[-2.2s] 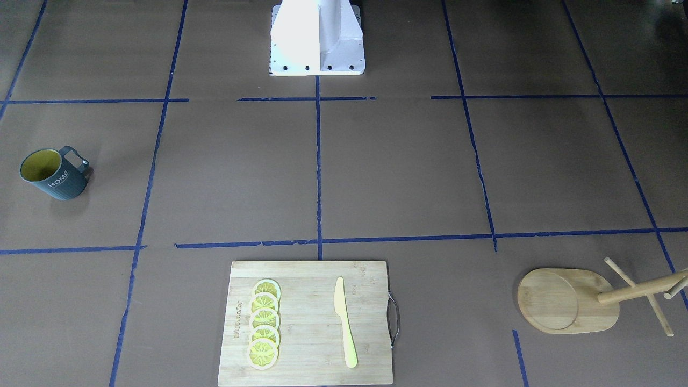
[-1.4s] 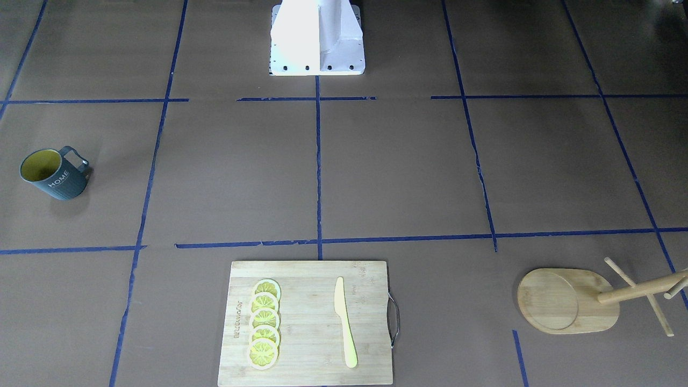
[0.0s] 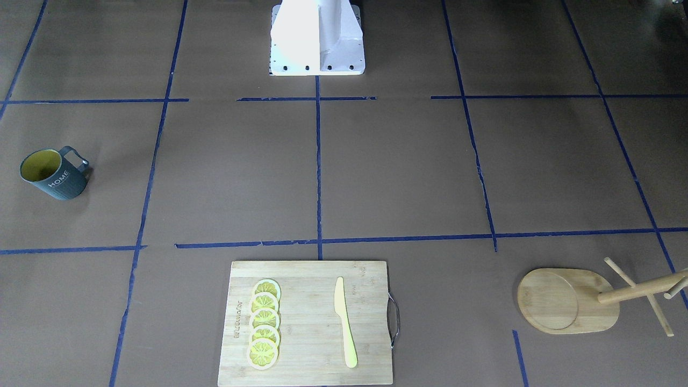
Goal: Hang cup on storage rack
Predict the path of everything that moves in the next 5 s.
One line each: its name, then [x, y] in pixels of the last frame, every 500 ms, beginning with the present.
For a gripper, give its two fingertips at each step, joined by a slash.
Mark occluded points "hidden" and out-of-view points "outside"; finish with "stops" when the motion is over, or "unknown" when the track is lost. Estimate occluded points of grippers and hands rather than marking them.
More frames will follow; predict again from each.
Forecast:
blue mug: [56, 173] [56, 173] [56, 173] [57, 174] [58, 176] [59, 178] [100, 189] [166, 185] [236, 178] [307, 172] [322, 171]
robot's right gripper: outside outside [19, 157]/outside [33, 161]/outside [37, 169]/[14, 168] [30, 172]/[28, 172] [73, 181]/[71, 180] [186, 165]/[185, 165] [277, 144]/[276, 143] [301, 154]/[300, 153] [305, 156]/[298, 153]

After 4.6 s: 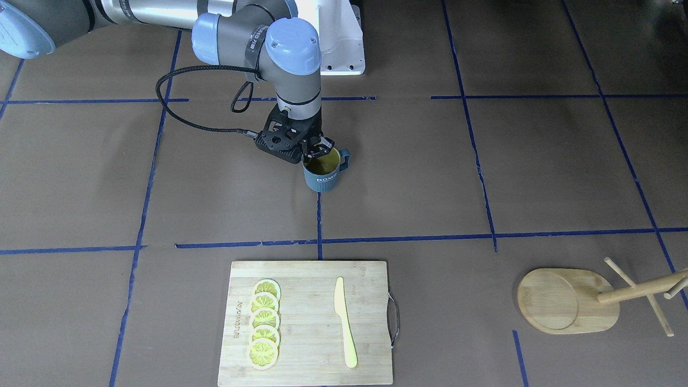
blue mug: [324, 170] [322, 172] [321, 172] [321, 171] [321, 171] [321, 171] [321, 171] [321, 171] [321, 171] [323, 172] [362, 188]
robot's left gripper: outside outside outside [685, 123]/[639, 107] [536, 145]/[501, 116] [447, 161]/[421, 126] [378, 179]/[358, 147] [355, 169]/[336, 139] [345, 172]/[326, 143] [339, 171]/[328, 155] [339, 165]/[333, 159]
robot's right gripper: [302, 155]/[300, 155] [308, 156]/[297, 152] [317, 155]/[281, 141] [272, 157]/[231, 145] [176, 172]/[130, 164] [98, 184]/[46, 183] [44, 194]/outside [39, 197]/outside stops

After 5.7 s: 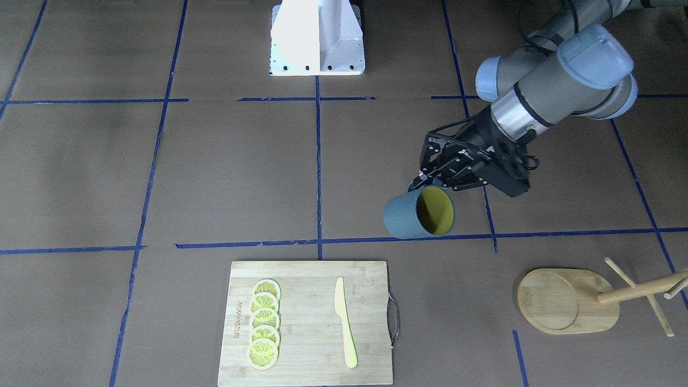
blue mug: [419, 212] [480, 236] [541, 260] [587, 283] [617, 306] [625, 311] [626, 312] [634, 309] [639, 301] [643, 292] [647, 286]
robot's left gripper: [421, 193]/[413, 188] [474, 210]/[468, 208] [514, 233]/[515, 232] [554, 258]/[561, 258] [584, 286]/[596, 287] [592, 292]/[604, 294] [594, 292]/[608, 294] [604, 290]/[618, 292] [613, 280]/[627, 282] [617, 267]/[631, 269] [620, 262]/[634, 263]

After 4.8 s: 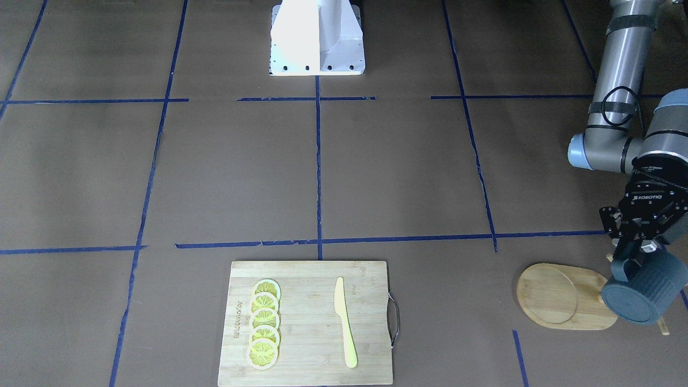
blue mug: [645, 287] [649, 285] [653, 282] [657, 280] [658, 284] [659, 289] stops
robot's left gripper: [618, 265]/[632, 267] [623, 257]/[637, 258] [626, 255]/[640, 256] [636, 258]/[650, 259] [637, 259]/[652, 261] [627, 255]/[676, 260] [638, 245]/outside [646, 205]/outside [659, 190]/outside outside outside

